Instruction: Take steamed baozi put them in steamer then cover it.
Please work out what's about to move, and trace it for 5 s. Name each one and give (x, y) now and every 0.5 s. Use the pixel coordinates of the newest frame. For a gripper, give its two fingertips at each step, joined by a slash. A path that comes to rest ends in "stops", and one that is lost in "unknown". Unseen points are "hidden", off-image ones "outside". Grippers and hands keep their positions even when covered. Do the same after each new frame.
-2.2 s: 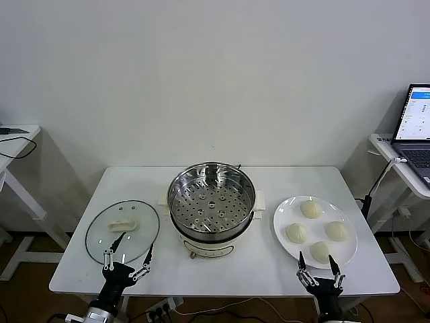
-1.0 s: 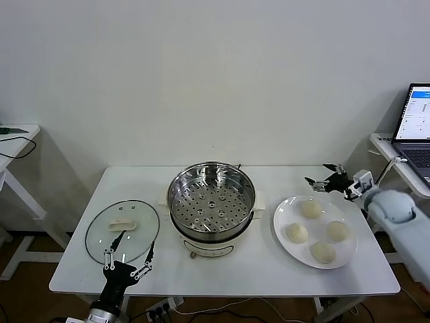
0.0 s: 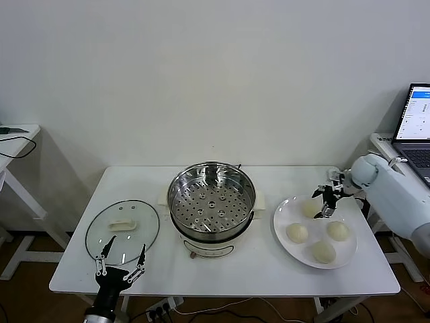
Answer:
white baozi: (311, 209) (311, 209) (309, 194) (261, 165) (223, 167) (211, 179) (208, 186) stops
robot's right gripper: (315, 199)/(317, 219) (313, 202)/(316, 218) (300, 180)/(307, 196) (245, 152)/(262, 163) (209, 171)/(229, 175) (203, 184)/(223, 186) (201, 182)/(224, 185) (249, 156)/(268, 173) (294, 196)/(305, 218) (299, 219)/(307, 241) (297, 225)/(303, 245)

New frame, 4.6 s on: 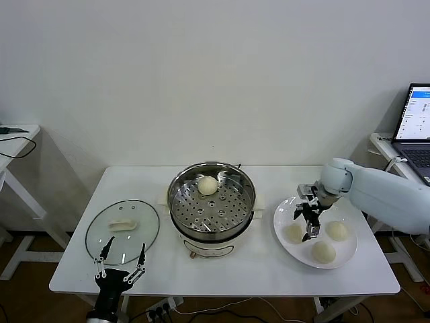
white baozi: (296, 233) (296, 233) (298, 219) (266, 181) (223, 181) (198, 196) (189, 205) stops
robot's right gripper: (298, 221)/(306, 243) (297, 226)/(303, 244) (296, 206)/(303, 223) (262, 169)/(273, 185) (214, 177)/(223, 192) (190, 193)/(199, 207) (187, 198)/(198, 215) (200, 185)/(214, 205) (276, 181)/(291, 203) (315, 221)/(328, 244) (319, 238)/(331, 261)

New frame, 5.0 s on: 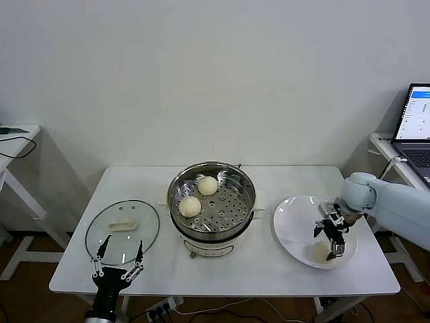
white baozi: (323, 252) (323, 252) (308, 215) (252, 200) (223, 202) (218, 218) stops
robot's right gripper: (319, 238)/(331, 261) (322, 244)/(331, 263) (301, 204)/(313, 221) (233, 180)/(254, 189) (213, 208)/(236, 207) (211, 221)/(234, 216) (208, 213)/(234, 208) (262, 169)/(284, 186) (327, 190)/(338, 212) (339, 218)/(347, 240) (339, 225)/(345, 243)

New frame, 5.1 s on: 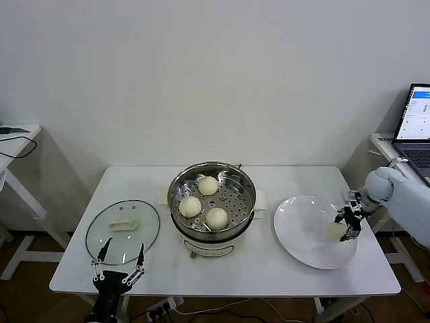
white baozi: (337, 231) (309, 197) (277, 185) (240, 186) (231, 193) (232, 197) stops
robot's left gripper: (109, 240)/(142, 246) (111, 236)/(144, 243) (110, 235)/(144, 242) (108, 235)/(141, 241) (106, 235)/(139, 241) (105, 235)/(139, 241) (108, 233)/(141, 239) (102, 220)/(136, 228) (100, 208)/(131, 217) (105, 215)/(125, 229) (113, 221)/(124, 235)
robot's right gripper: (339, 225)/(345, 242) (320, 194)/(327, 211) (266, 171)/(275, 187) (237, 177)/(246, 193) (232, 186)/(241, 201) (232, 187)/(242, 205) (229, 177)/(240, 198) (229, 126)/(223, 152) (296, 119)/(270, 131) (337, 180)/(309, 178) (339, 211)/(311, 207)

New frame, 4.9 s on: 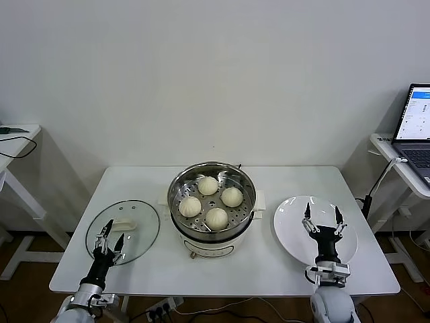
glass lid with white handle: (122, 232) (122, 232) (122, 232) (122, 232) (122, 232) (121, 229) (112, 212) (122, 192) (161, 175) (205, 187) (210, 192)
robot's left gripper: (112, 221)/(124, 235) (115, 218)/(123, 232) (113, 212)/(121, 227) (115, 208)/(123, 222) (115, 207)/(123, 220) (120, 212)/(123, 218) (121, 208)/(122, 210) (102, 168)/(104, 171) (152, 149)/(153, 152) (200, 159)/(201, 162) (210, 166)/(211, 169)
robot's right gripper: (339, 208)/(312, 204) (337, 216)/(310, 212) stops

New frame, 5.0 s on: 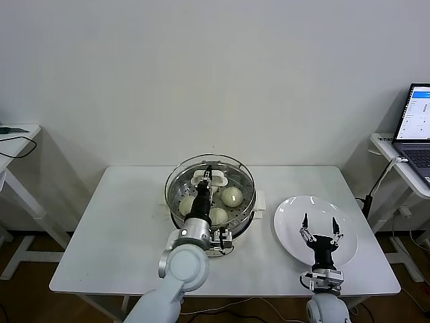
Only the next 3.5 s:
robot's left gripper: (210, 166)/(211, 169) (213, 171)/(213, 173) (215, 171)/(215, 174) (214, 173)/(214, 176) (214, 172)/(214, 178) (208, 168)/(210, 186) (184, 163)/(194, 184) (131, 166)/(157, 180)
robot's right gripper: (336, 219)/(309, 215) (336, 219)/(309, 215) (336, 219)/(309, 215) (335, 219)/(308, 215) (335, 219)/(308, 215) (332, 217)/(305, 214) (327, 218)/(300, 215) (324, 223)/(298, 220)

